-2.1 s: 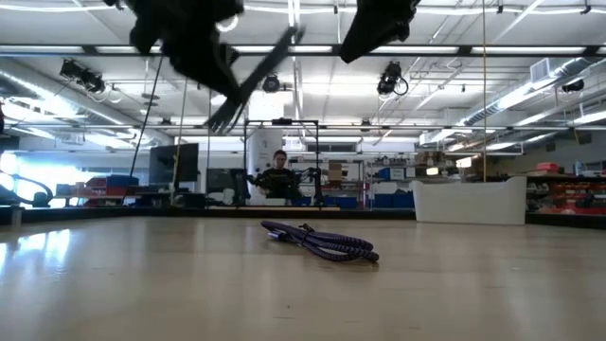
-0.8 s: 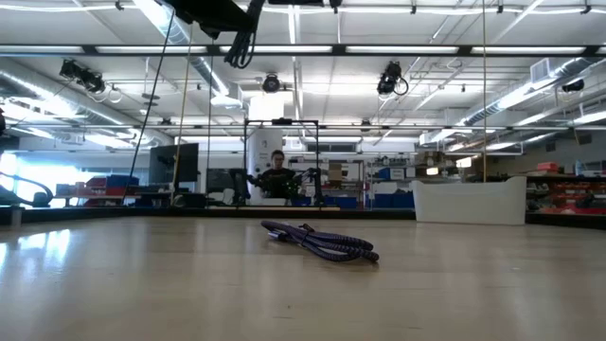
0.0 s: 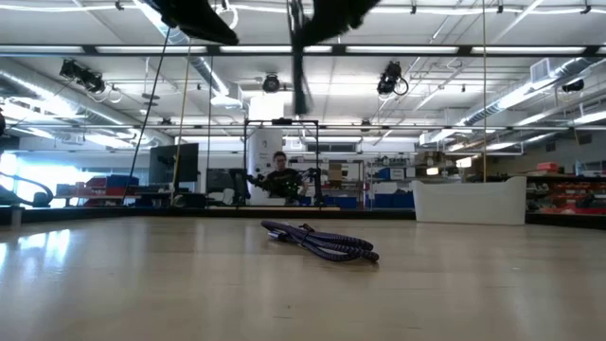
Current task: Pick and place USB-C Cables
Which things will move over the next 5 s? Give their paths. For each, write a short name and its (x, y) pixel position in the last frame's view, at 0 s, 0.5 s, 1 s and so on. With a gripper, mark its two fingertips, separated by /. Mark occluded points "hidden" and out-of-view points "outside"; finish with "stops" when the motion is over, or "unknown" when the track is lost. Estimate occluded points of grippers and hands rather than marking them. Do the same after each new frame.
teal coiled cable: (298, 53) (398, 136) (439, 150) (466, 159) (462, 175) (453, 195) (453, 195) (455, 190) (459, 183) hidden hidden
robot's left gripper: (237, 40)/(234, 35) (225, 37)/(220, 31) (215, 17)/(205, 6) (208, 5)/outside outside outside outside outside outside outside (173, 49)/(160, 37)
robot's right gripper: (297, 48)/(297, 48) (391, 127)/(391, 127) (446, 147)/(446, 147) (459, 152)/(460, 152) (454, 155)/(459, 152) (448, 157)/(455, 153) (447, 195)/(452, 187) (454, 197)/(454, 196) (468, 186)/(469, 186) (462, 191)/(467, 185) (430, 162)/(437, 160)

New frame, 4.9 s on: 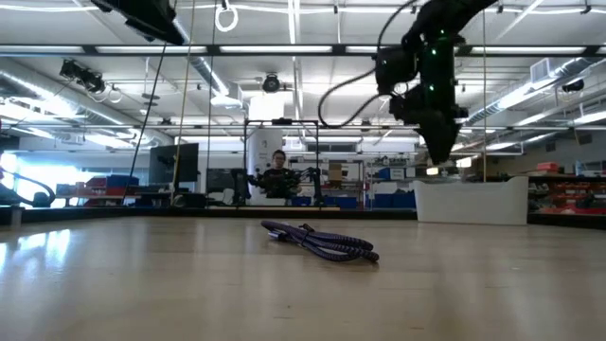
purple braided cable: (319, 242) (319, 242) (319, 242) (310, 242) (296, 242) (296, 242) (263, 240) (306, 225) (361, 171) (385, 143) (436, 155)
robot's left gripper: (181, 41)/(168, 29) (161, 80)/(150, 70) (107, 103)/(84, 90) (40, 113)/(3, 100) (15, 107)/outside (9, 105)/outside (12, 106)/outside (14, 111)/outside (11, 110)/outside outside outside
robot's right gripper: (437, 165)/(444, 161) (386, 140)/(394, 147) (353, 192)/(363, 202) (334, 236)/(343, 232) (304, 196)/(317, 199) (304, 216)/(316, 216) (296, 268)/(308, 259) (360, 230)/(360, 229) (410, 165)/(409, 163) (409, 128)/(410, 128) (466, 150)/(466, 150)

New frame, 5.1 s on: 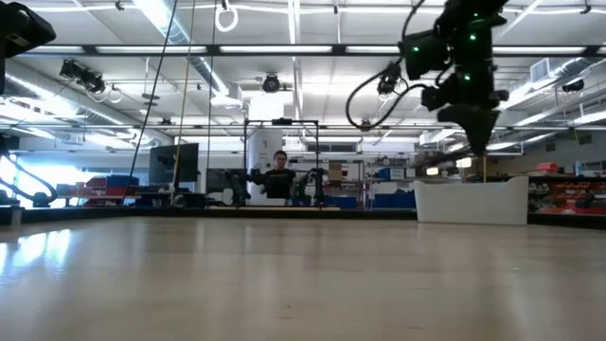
purple braided cable: (447, 158) (475, 176) (483, 189) hidden hidden hidden hidden hidden hidden hidden hidden
white coiled cable: hidden hidden hidden hidden hidden hidden hidden hidden (169, 49) (220, 23) (252, 8)
robot's left gripper: outside outside outside outside outside outside outside outside (175, 58)/(171, 54) (248, 12)/(246, 8) outside
robot's right gripper: (478, 154)/(478, 153) (506, 171)/(507, 171) (500, 180)/(503, 176) (472, 179)/(481, 172) (395, 124)/(399, 130) (384, 97)/(383, 108) (387, 141)/(384, 146) (369, 111)/(367, 124) (327, 34)/(324, 51) outside outside

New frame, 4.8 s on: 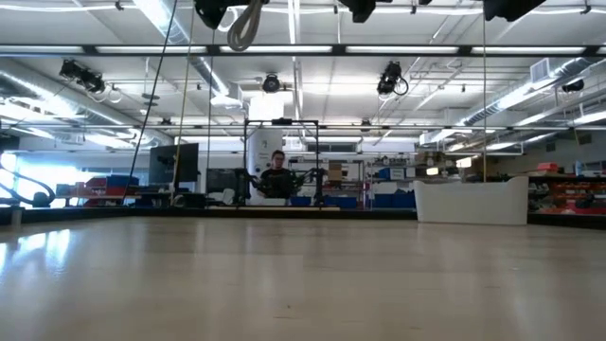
white coiled cable: (251, 8) (254, 8) (265, 20) (358, 85) (430, 144) (456, 173) (465, 186) hidden hidden hidden hidden
robot's left gripper: outside outside (264, 6)/outside (219, 16)/(215, 3) (198, 15)/outside (197, 17)/(188, 1) (196, 17)/(188, 2) (195, 19)/(186, 4) (201, 27)/(194, 16) stops
robot's right gripper: outside outside outside (337, 73)/(338, 71) (414, 139)/(415, 137) (447, 169)/(449, 167) (465, 195)/(469, 190) (441, 184)/(451, 174) (390, 125)/(399, 127) (421, 146)/(428, 140) (446, 197)/(451, 191)

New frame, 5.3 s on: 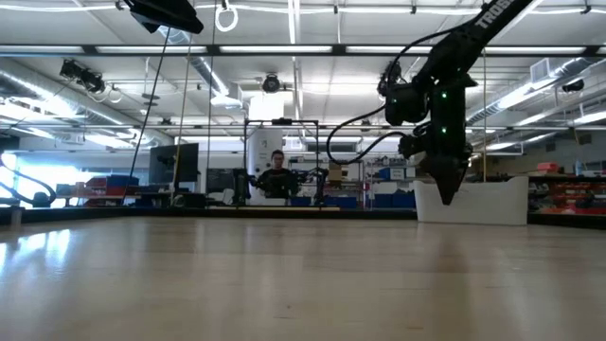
white plastic bin: (472, 202) (471, 202) (470, 202) (461, 201) (428, 198) (396, 194) (358, 196) (320, 197) stops
robot's left gripper: (200, 28)/(193, 16) (176, 28)/(166, 15) (161, 17)/(147, 0) outside outside outside outside outside outside outside outside
robot's right gripper: (447, 205)/(452, 199) (456, 201)/(460, 197) (457, 200)/(459, 199) (451, 199)/(451, 199) (423, 196)/(423, 196) (386, 183)/(386, 183) (306, 183)/(306, 183) (312, 187)/(312, 187) (314, 187)/(314, 187) (311, 187)/(311, 185) (300, 111)/(301, 113)

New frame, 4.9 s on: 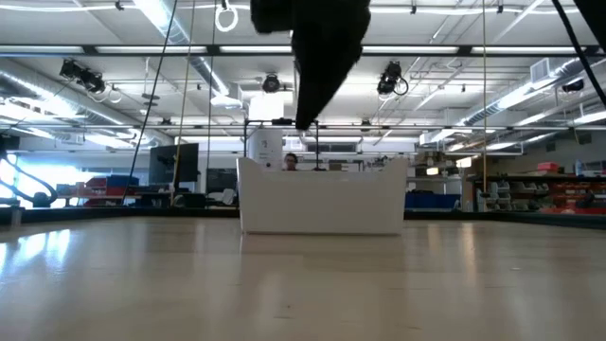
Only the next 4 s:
robot's left gripper: outside (221, 4)/outside (259, 46)/(254, 35) (264, 53)/(264, 52) (255, 37)/(255, 37) (208, 33)/(208, 33) (166, 43)/(166, 43) (162, 67)/(162, 66) (159, 73)/(159, 73)
robot's right gripper: (303, 133)/(303, 134) (330, 86)/(329, 90) (350, 60)/(350, 65) (394, 83)/(394, 83) (437, 76)/(437, 76) (468, 88)/(468, 88) (476, 115)/(476, 115) (474, 139)/(474, 139) (471, 135)/(471, 135)

